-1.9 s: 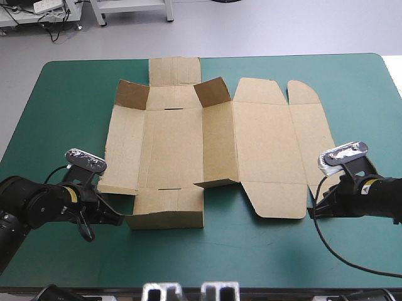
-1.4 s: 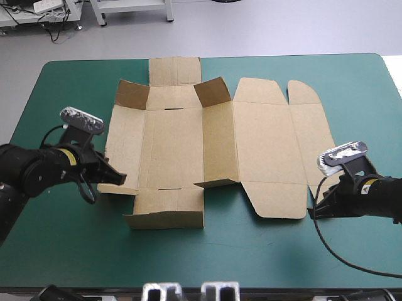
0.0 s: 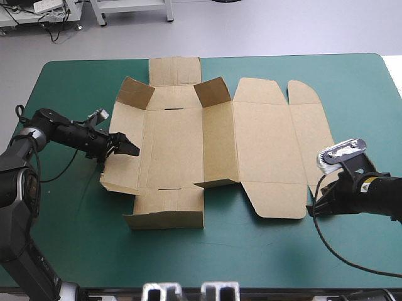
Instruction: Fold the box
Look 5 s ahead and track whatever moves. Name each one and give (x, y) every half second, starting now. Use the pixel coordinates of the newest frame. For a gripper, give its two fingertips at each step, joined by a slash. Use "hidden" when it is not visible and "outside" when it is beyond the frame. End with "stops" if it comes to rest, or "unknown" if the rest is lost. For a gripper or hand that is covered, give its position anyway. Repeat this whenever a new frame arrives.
brown cardboard box: (214, 143) (225, 139) (237, 135) (240, 140) (225, 159) (210, 178) (204, 182) (200, 180) (193, 184) (191, 188) (191, 190)
left gripper: (139, 152)/(129, 157) (144, 135)/(141, 128) (148, 118)/(153, 98) (152, 102)/(161, 81) (155, 90)/(161, 86) (159, 78)/(162, 92) (161, 71)/(173, 89) (160, 74)/(178, 90) (158, 83)/(174, 98) (160, 90)/(173, 104) (161, 90)/(174, 105)
right gripper: (308, 210)/(320, 196) (306, 197)/(319, 179) (304, 184)/(318, 162) (299, 162)/(313, 140) (287, 123)/(300, 109) (276, 84)/(287, 77) (265, 73)/(274, 71) (259, 97)/(267, 97) (258, 122)/(263, 126) (252, 144)/(258, 142) (245, 168)/(255, 147)

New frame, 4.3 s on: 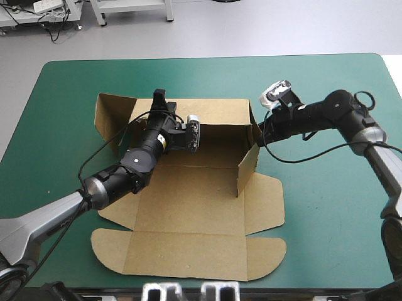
brown cardboard box: (191, 187) (190, 189) (194, 192) (199, 195) (203, 199) (215, 200) (228, 201) (240, 201) (252, 201) (252, 195) (251, 189)
left gripper: (160, 90)/(173, 103) (160, 90)/(173, 105) (165, 90)/(175, 106) (171, 90)/(177, 106) (166, 94)/(175, 111) (169, 107)/(182, 116) (154, 115)/(159, 116) (132, 120)/(128, 114) (111, 126)/(96, 112) (104, 126)/(90, 113) (98, 127)/(85, 115)
right gripper: (256, 130)/(259, 139) (245, 169)/(258, 148) (245, 164)/(250, 144) (247, 158)/(243, 139) (246, 156)/(247, 134) (243, 152)/(247, 131) (253, 145)/(260, 129) (268, 138)/(277, 127) (283, 130)/(294, 126) (276, 126)/(288, 122) (268, 122)/(280, 118)

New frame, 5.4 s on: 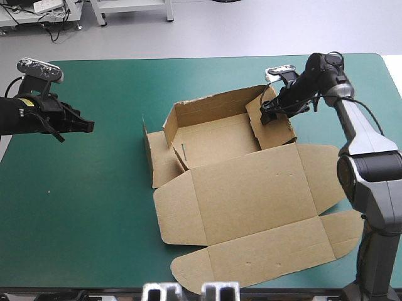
brown cardboard box: (250, 184) (251, 165) (250, 145) (241, 120) (249, 122) (255, 138) (242, 143) (227, 143) (235, 155) (239, 167) (213, 178)
left gripper: (94, 127)/(82, 117) (91, 124)/(81, 118) (90, 118)/(84, 117) (113, 100)/(113, 104) (159, 102)/(159, 107) (169, 97)/(169, 102) (166, 105)/(165, 110) (166, 106)/(158, 109) (179, 113)/(168, 116) (190, 119)/(174, 122) (185, 119)/(162, 124)
right gripper: (262, 119)/(274, 115) (271, 95)/(283, 94) (280, 70)/(293, 72) (289, 48)/(303, 53) (288, 51)/(302, 56) (276, 66)/(291, 68) (254, 69)/(269, 70) (247, 70)/(262, 72) (248, 84)/(264, 85) (247, 98)/(264, 99) (231, 112)/(250, 118)

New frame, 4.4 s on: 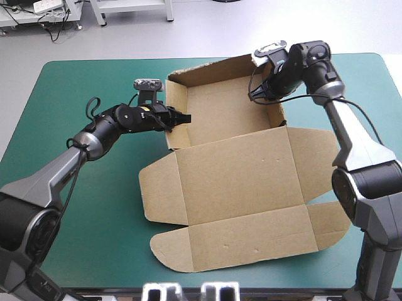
brown cardboard box: (242, 166) (217, 176) (205, 184) (212, 181) (213, 176) (213, 173) (213, 173) (227, 166) (286, 146) (339, 140) (347, 145)
left gripper: (190, 119)/(176, 122) (186, 119)/(164, 124) (186, 122)/(160, 130) (191, 124)/(173, 132) (179, 114)/(165, 109) (147, 118)/(135, 97) (109, 170)/(95, 141) (100, 210)/(85, 182) (100, 210)/(84, 182) (98, 209)/(81, 181) (98, 209)/(81, 180)
right gripper: (249, 96)/(266, 97) (234, 110)/(252, 115) (226, 120)/(246, 128) (226, 118)/(239, 127) (231, 108)/(243, 117) (240, 100)/(251, 108) (240, 108)/(253, 116) (243, 111)/(260, 118) (298, 88)/(316, 95) (370, 84)/(387, 97) (374, 79)/(384, 92)

